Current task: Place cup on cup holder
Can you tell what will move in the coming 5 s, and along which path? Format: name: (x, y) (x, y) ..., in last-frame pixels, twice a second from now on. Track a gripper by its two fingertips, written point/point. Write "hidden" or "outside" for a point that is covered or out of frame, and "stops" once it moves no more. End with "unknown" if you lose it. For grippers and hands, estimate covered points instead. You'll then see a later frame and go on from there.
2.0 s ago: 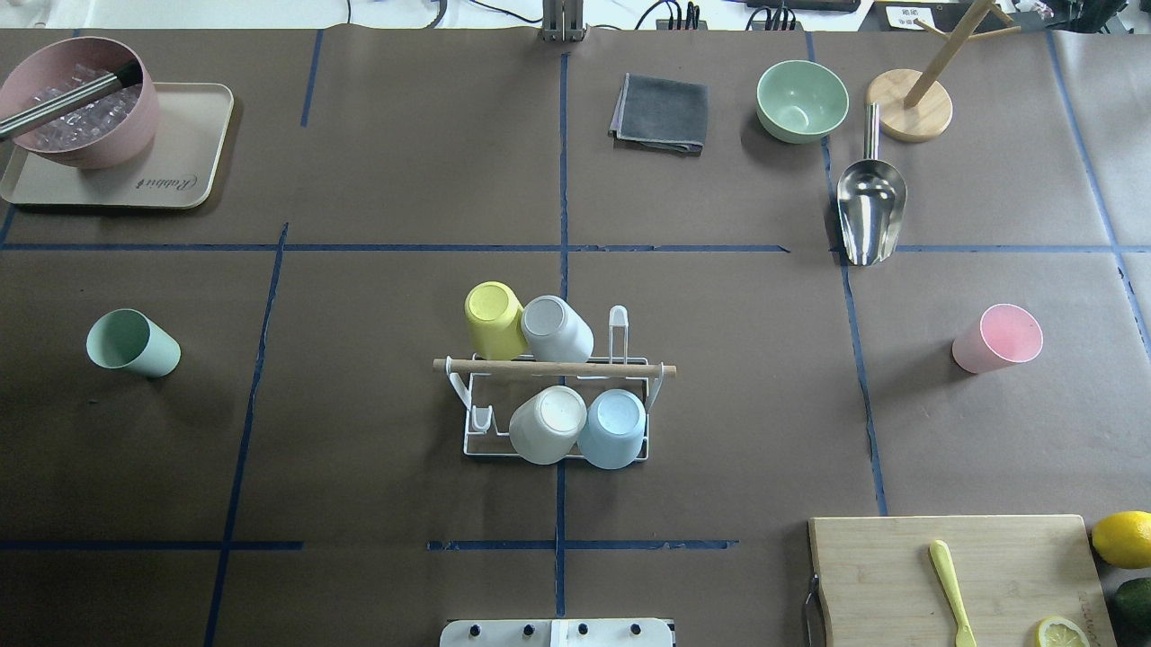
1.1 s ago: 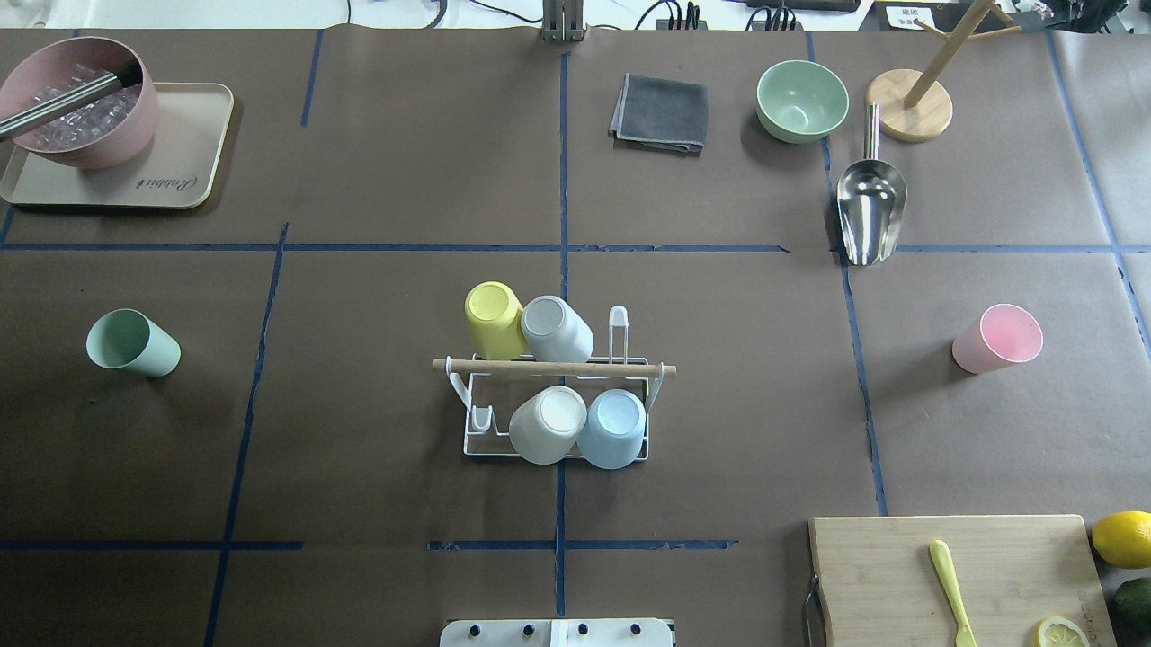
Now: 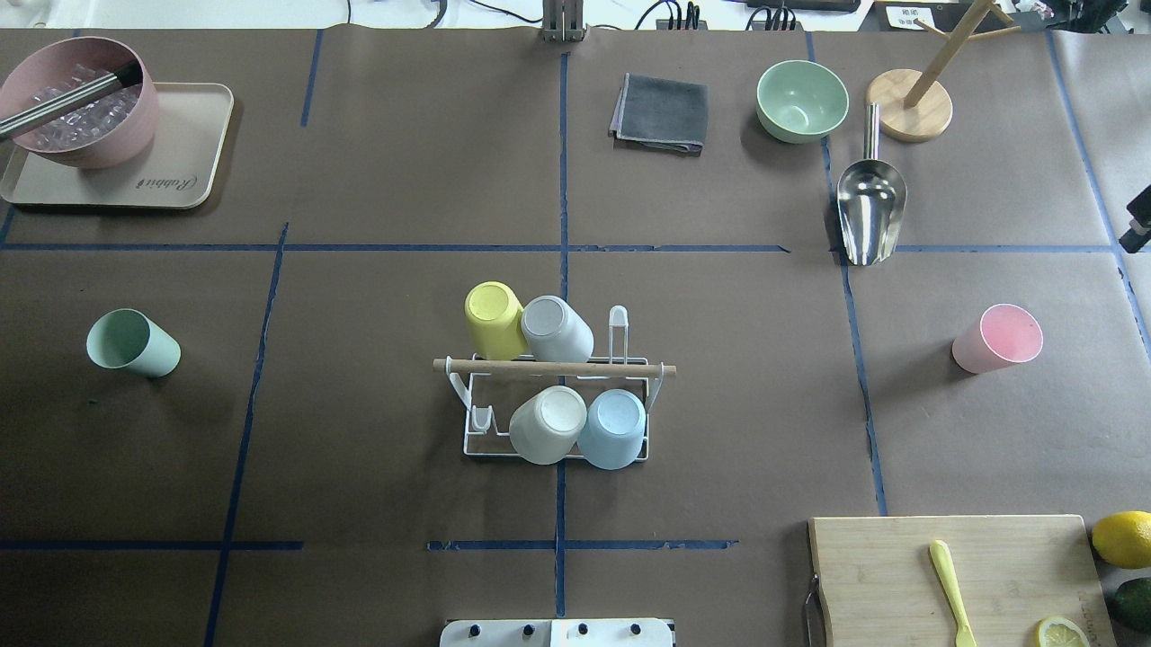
pink cup: (996, 340) (996, 340) (996, 340) (996, 340) (996, 340) (996, 340) (1004, 341) (1017, 336) (1034, 307) (1044, 262) (1028, 216)
robot's left gripper: outside outside/(62, 297) (54, 270)/(125, 292) (103, 286)/(170, 307) (116, 299)/(180, 320) (123, 311)/(185, 332) (120, 326)/(181, 347) (106, 340)/(169, 359) (98, 346)/(163, 364) (105, 354)/(166, 370) (115, 357)/(161, 370)
robot's right gripper: (1110, 243)/outside (1055, 215)/(1125, 220) (1001, 253)/(1066, 259) (966, 287)/(1028, 292) (952, 318)/(1014, 322) (950, 340)/(1011, 341) (952, 355)/(1010, 353) (974, 351)/(1018, 348) (989, 317)/(1035, 313) (997, 261)/(1042, 255) (972, 229)/(1016, 219)

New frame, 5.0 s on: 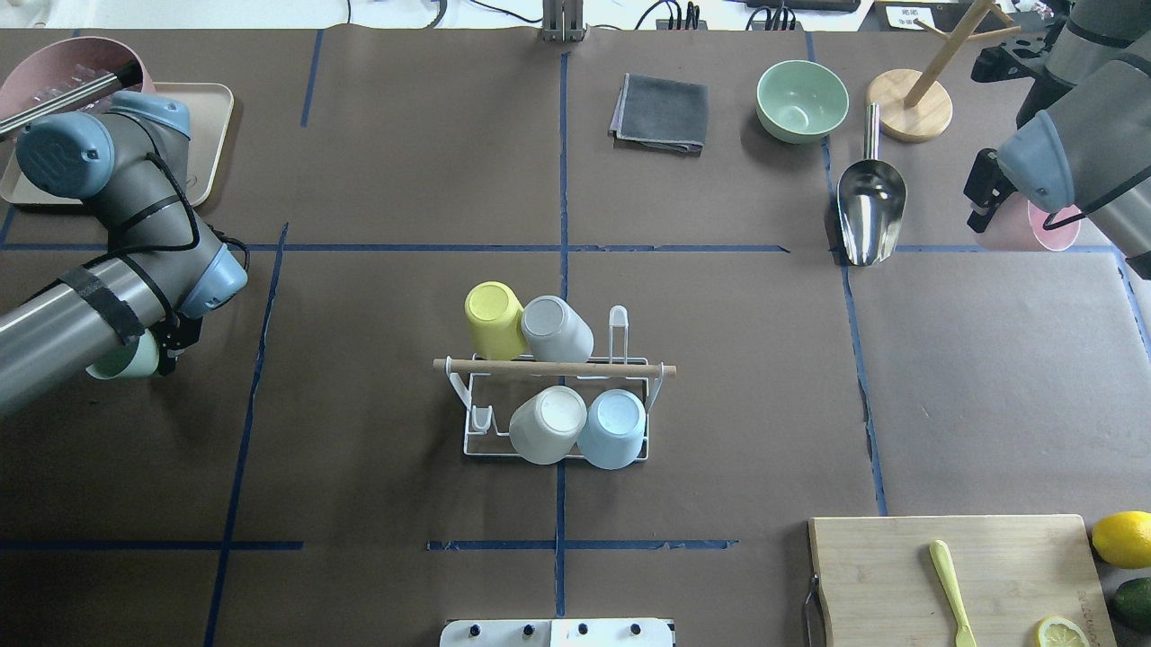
green cup: (126, 350) (135, 319) (161, 290) (210, 240) (248, 194) (311, 194) (394, 254) (448, 306) (471, 350) (478, 379) (475, 385)
pink cup: (1032, 217) (976, 191) (935, 160) (903, 136) (885, 110) (863, 94) (798, 97) (735, 113) (674, 144) (632, 206) (598, 232)
robot's left gripper: (115, 358)/(161, 371) (138, 322)/(181, 340) (181, 285)/(216, 312) (224, 231)/(250, 268) (269, 172)/(291, 215) (346, 166)/(365, 217) (430, 224)/(446, 284) (475, 270)/(494, 338) (494, 312)/(520, 377) (492, 344)/(520, 404) (488, 351)/(515, 407)
robot's right gripper: (975, 231)/(1019, 222) (928, 199)/(968, 185) (882, 171)/(913, 151) (861, 154)/(881, 123) (846, 130)/(860, 89) (827, 96)/(846, 55) (766, 92)/(789, 52) (699, 111)/(722, 70) (639, 145)/(659, 99) (601, 228)/(619, 175) (567, 254)/(584, 202)

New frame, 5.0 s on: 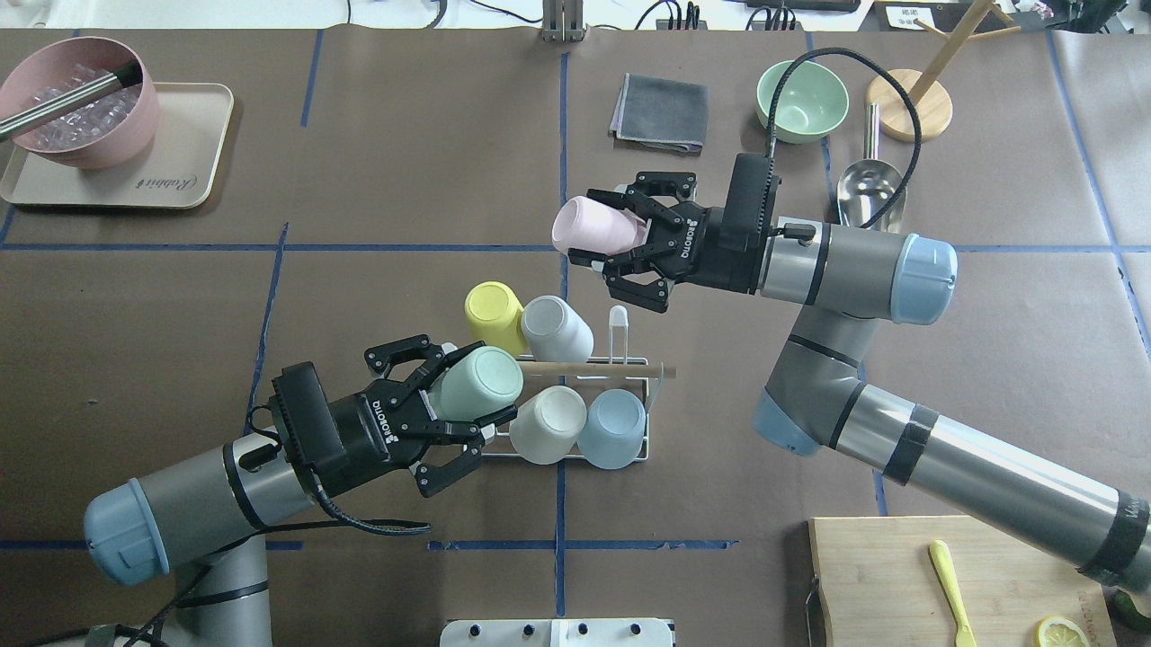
green cup: (475, 385) (475, 388) (479, 405) (483, 425) stops
pink cup: (599, 230) (581, 259) (587, 280) (596, 301) (610, 312) (616, 332) stops
robot's left gripper: (488, 351)/(515, 407) (489, 356)/(516, 411) (494, 364)/(520, 418) (481, 355)/(517, 428) (475, 344)/(513, 420) (435, 254)/(483, 330) (391, 189)/(448, 257) (335, 146)/(394, 208) (208, 132)/(273, 183) (75, 169)/(154, 205) outside/(45, 266)
robot's right gripper: (570, 252)/(587, 200) (550, 288)/(566, 237) (559, 299)/(575, 248) (567, 323)/(581, 271) (585, 326)/(600, 265) (596, 312)/(616, 239) (611, 244)/(637, 173) (614, 191)/(650, 127) (655, 176)/(700, 122) (734, 177)/(786, 130) (781, 217)/(835, 179)

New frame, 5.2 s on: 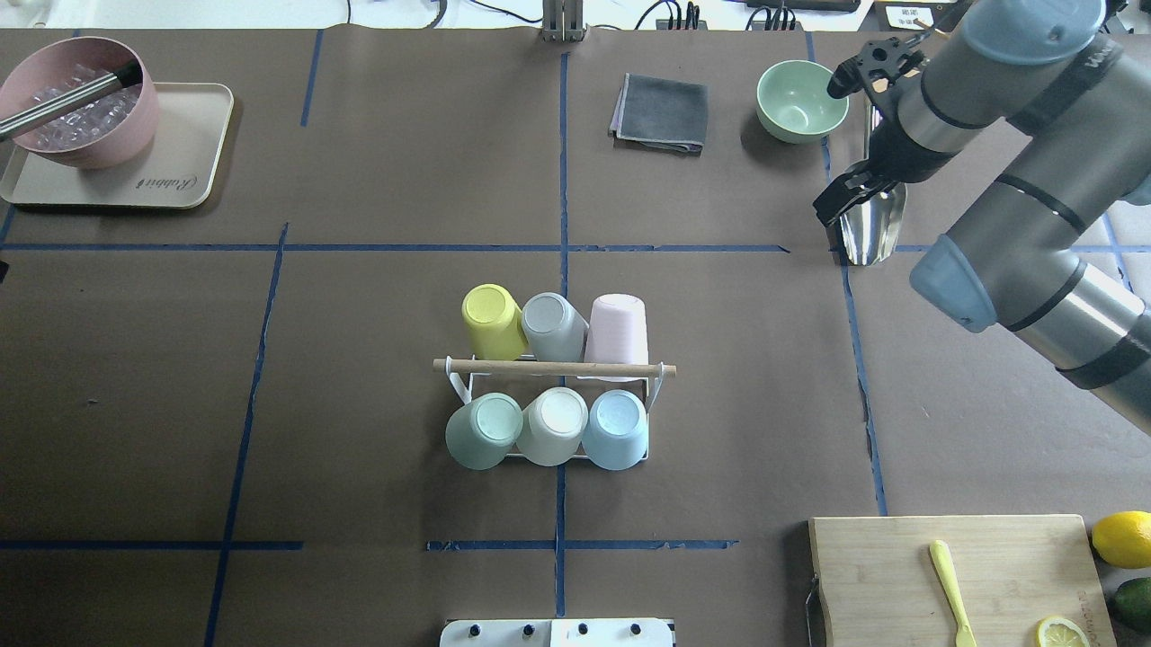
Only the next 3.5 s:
robot's right gripper: (826, 220)/(882, 188) (974, 228)/(1034, 210) (1131, 261)/outside outside outside outside outside outside

